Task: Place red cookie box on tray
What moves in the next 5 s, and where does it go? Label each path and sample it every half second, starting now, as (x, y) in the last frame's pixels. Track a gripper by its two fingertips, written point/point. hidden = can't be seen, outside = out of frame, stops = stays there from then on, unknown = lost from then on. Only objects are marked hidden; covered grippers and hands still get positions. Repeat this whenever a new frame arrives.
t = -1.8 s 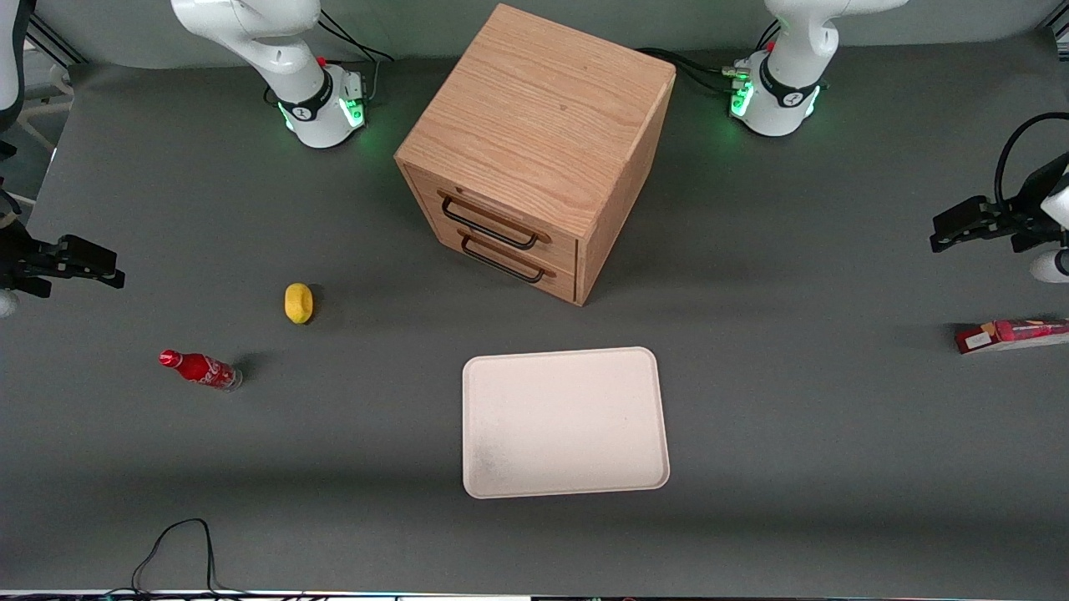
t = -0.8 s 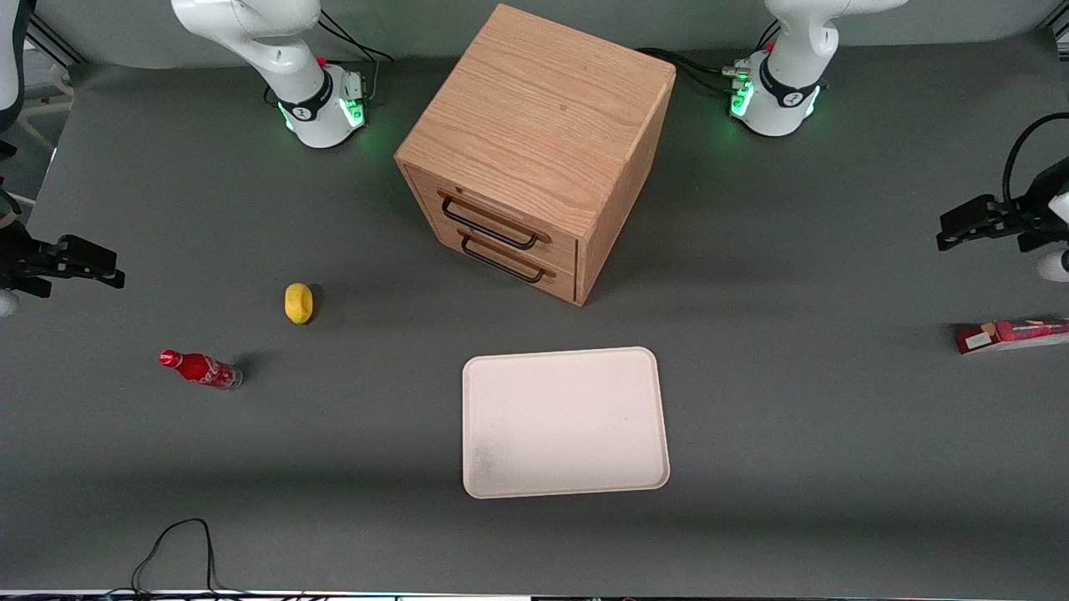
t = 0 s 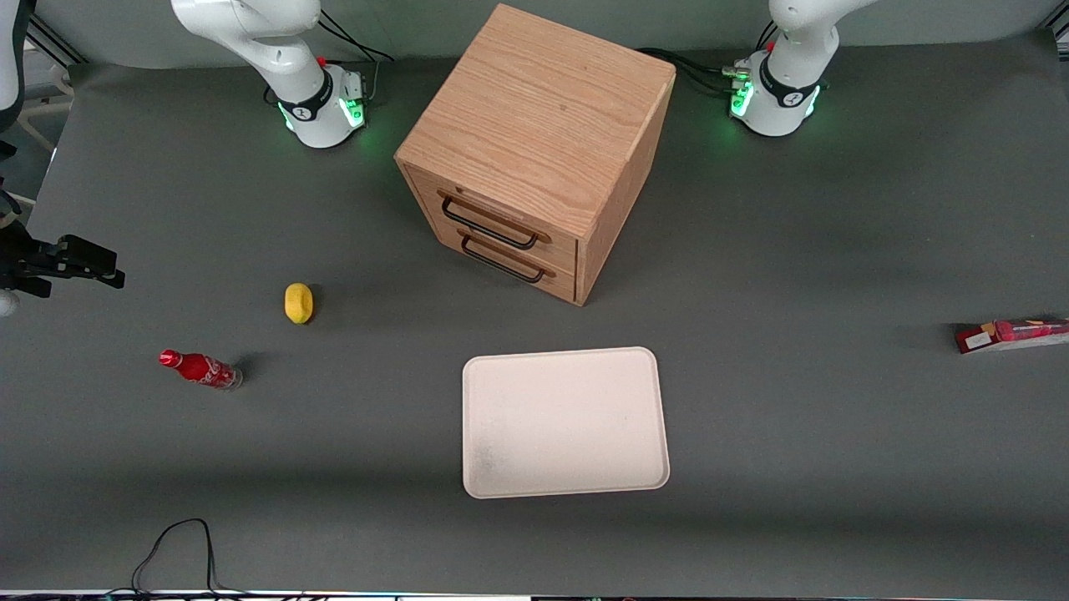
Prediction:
red cookie box: (1019, 336) (1019, 336) (1019, 336) (1019, 336) (1019, 336) (1019, 336) (1019, 336) (1021, 337) (1040, 328) (1057, 317) hidden
gripper: outside outside outside outside outside outside/(1056, 301) (1052, 355)/(1037, 312) (1037, 345)/(1033, 331) (1046, 337)/(1045, 334) outside outside

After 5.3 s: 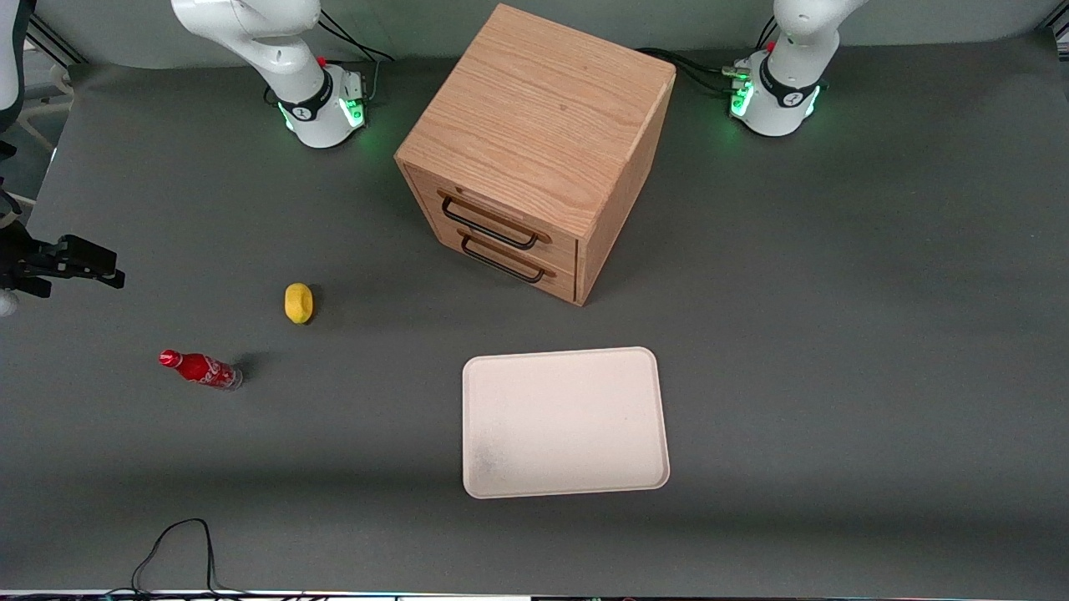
red cookie box: hidden hidden (921, 319) (757, 349) (670, 391) (652, 411) stops
gripper: outside outside (903, 315)/(906, 315) (729, 344)/(733, 343) (662, 383)/(665, 383) (650, 411)/(652, 411) (638, 406)/(641, 406) (639, 406)/(649, 406) (632, 404)/(680, 402) (722, 344)/(788, 344) (898, 277)/(972, 280)

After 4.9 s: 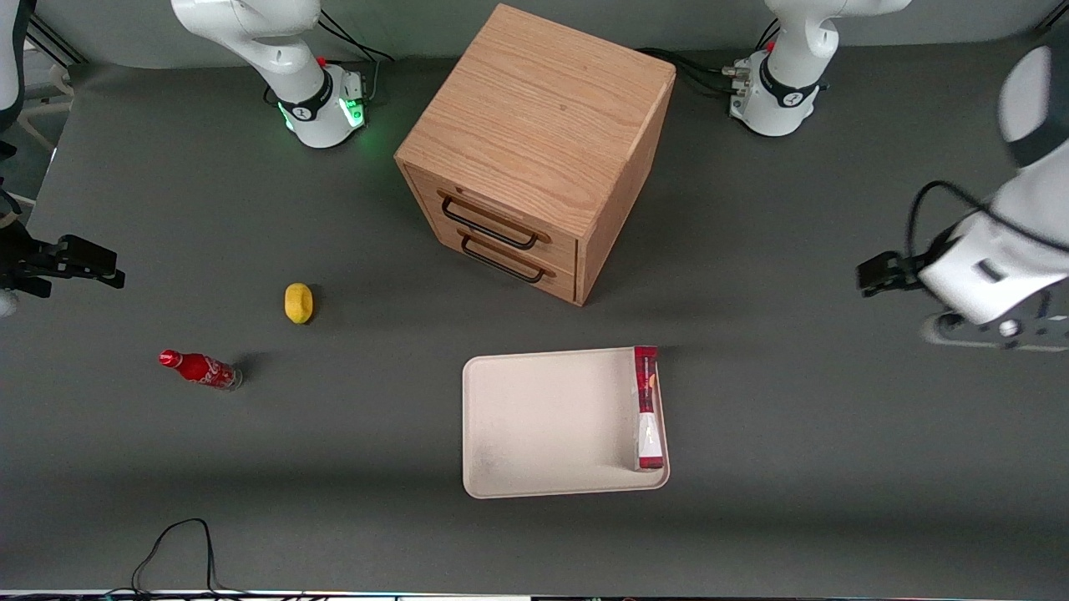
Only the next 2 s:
gripper: (866, 291)/(940, 294) (915, 279)/(988, 282) (906, 269)/(978, 273) (906, 264)/(980, 264) (905, 264)/(978, 264)

